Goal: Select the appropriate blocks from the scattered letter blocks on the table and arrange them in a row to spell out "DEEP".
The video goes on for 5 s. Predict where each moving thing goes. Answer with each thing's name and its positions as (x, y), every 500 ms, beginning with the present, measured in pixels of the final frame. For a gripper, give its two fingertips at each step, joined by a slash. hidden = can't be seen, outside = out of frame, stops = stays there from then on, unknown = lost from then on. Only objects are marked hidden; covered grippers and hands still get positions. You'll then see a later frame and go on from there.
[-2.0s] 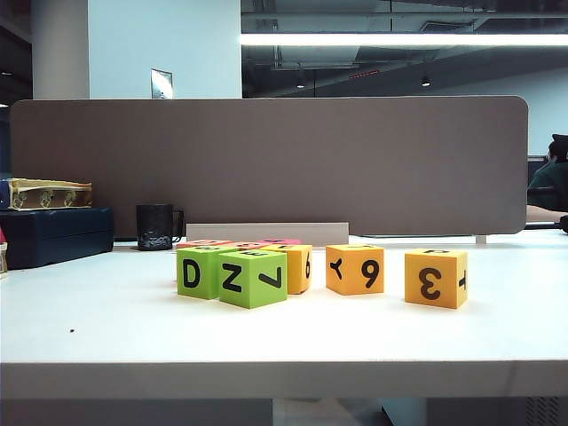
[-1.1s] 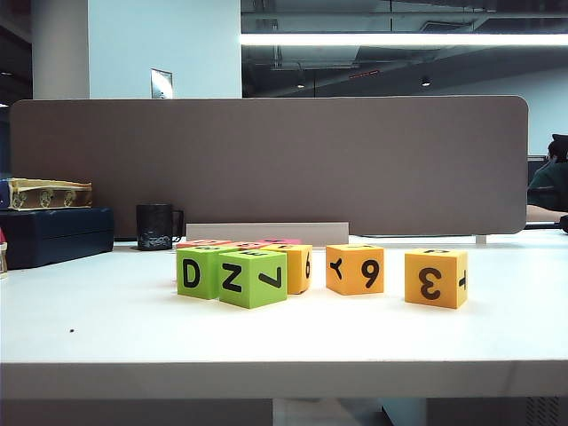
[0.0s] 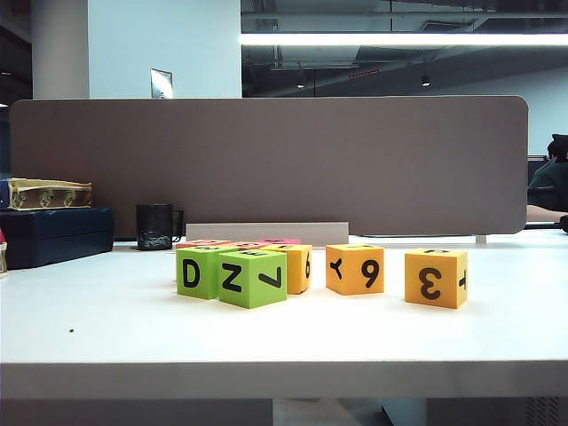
robot's left gripper: outside outside outside (55, 62)/(56, 62) (128, 83)/(128, 82) (207, 130)/(208, 130) (211, 162)/(212, 161) (205, 205)/(227, 195) (241, 206)/(277, 193) (244, 234)/(280, 230) (230, 240)/(269, 243)
robot's right gripper: outside outside outside (506, 37)/(506, 37) (457, 35)/(457, 35) (469, 35)/(469, 35) (458, 27)/(458, 27) (458, 27)/(458, 27) (461, 29)/(461, 29) outside outside

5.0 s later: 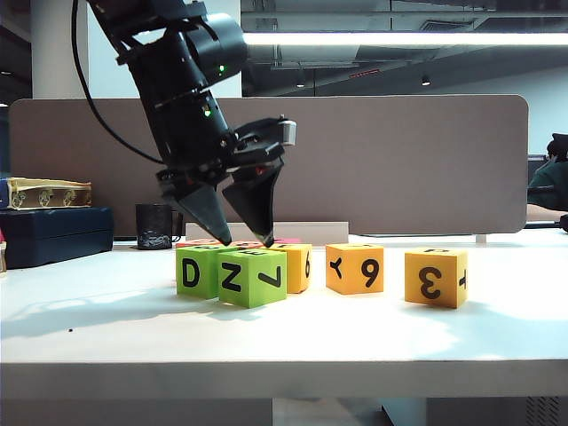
green block with E, 7 and Z: (252, 278) (252, 278) (253, 279) (252, 266) (235, 252) (263, 245) (270, 262) (272, 286) (273, 289) stops
robot's left gripper: (230, 241)/(269, 243) (230, 260)/(269, 264) (234, 268)/(261, 272) (238, 245)/(259, 248) (220, 236)/(226, 239) (250, 230)/(249, 230) (264, 256)/(263, 259) (263, 272)/(262, 276) (263, 277)/(262, 283) (244, 280)/(242, 291) (264, 212)/(286, 211)

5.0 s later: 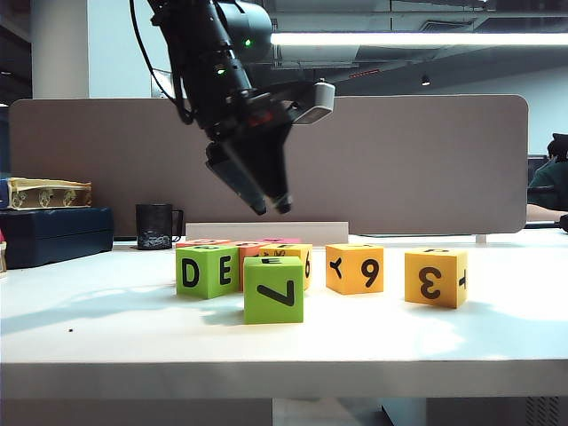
yellow block with E and alligator: (286, 269) (286, 269) (286, 269) (288, 269) (290, 269) (300, 248) (303, 180) (335, 185) (353, 230) (344, 277) (351, 279)
robot's left gripper: (264, 212)/(286, 211) (263, 202)/(319, 187) (259, 238)/(318, 226) (264, 258)/(318, 251) (272, 260)/(322, 252) (286, 246)/(319, 238) (289, 176)/(324, 161) (315, 182)/(356, 164) (327, 224)/(371, 210) (315, 274)/(361, 262) (322, 273)/(370, 259)
robot's right gripper: (479, 2)/(479, 2) (479, 2)/(479, 2) (477, 1)/(477, 1) (479, 2)/(479, 2) (479, 2)/(479, 2) (479, 2)/(479, 2) (479, 2)/(479, 2) (479, 2)/(479, 2) (487, 6)/(487, 6) stops

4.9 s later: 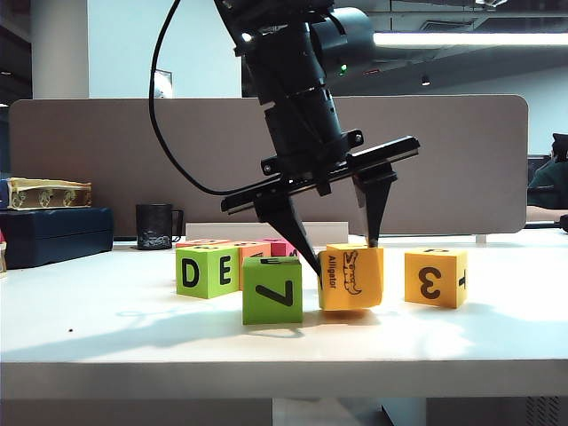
green block with E, 7 and Z: (272, 290) (271, 290) (270, 290) (267, 290) (260, 291) (251, 290) stops
yellow block with E and alligator: (351, 279) (351, 280) (349, 283) (347, 289) stops
robot's left gripper: (322, 273)/(370, 259) (321, 274)/(385, 254) (320, 274)/(384, 255) (311, 284)/(377, 270) (308, 284)/(374, 271) (307, 286)/(392, 268) (315, 277)/(399, 258) (309, 212)/(384, 202) (337, 186)/(408, 175) (382, 231)/(455, 223) (396, 262)/(471, 259)
robot's right gripper: (489, 7)/(489, 7) (489, 7)/(489, 7) (489, 7)/(489, 7) (489, 7)/(489, 7) (489, 7)/(489, 7) (489, 7)/(489, 7) (489, 7)/(489, 7) (489, 7)/(489, 7) (506, 16)/(506, 16) outside outside

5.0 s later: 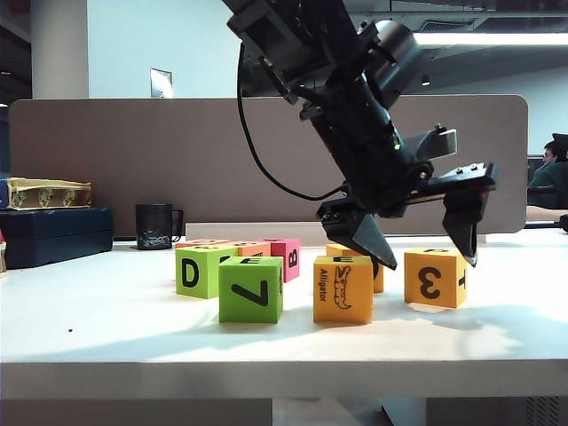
yellow block with P and 3: (436, 278) (451, 278) (446, 266) (433, 278) (426, 248) (423, 249) (423, 261) (425, 272) (426, 289) (431, 293) (431, 293)
robot's left gripper: (396, 262)/(471, 259) (425, 263)/(476, 260) (419, 256)/(474, 247) (402, 276)/(459, 264) (404, 237)/(460, 221) (393, 244)/(453, 230) (393, 254)/(453, 240) (395, 269)/(456, 256) (393, 269)/(461, 254) (388, 238)/(454, 225) (291, 170)/(337, 176)

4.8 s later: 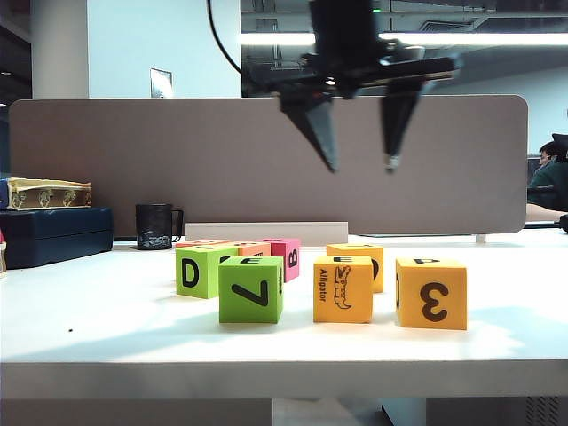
orange block with 2 and queen: (202, 262) (202, 262) (202, 262) (202, 262) (197, 262) (176, 229) (161, 172) (174, 206) (175, 240) (176, 266) (171, 286)
robot's left gripper: (337, 171)/(390, 172) (199, 178)/(234, 185) (189, 195)/(224, 195) (186, 241)/(226, 243) (189, 249)/(219, 250) (172, 210)/(202, 213) (149, 163)/(186, 161) (169, 193)/(209, 189) (171, 235)/(213, 233) (156, 267)/(200, 267) (159, 274)/(204, 272)

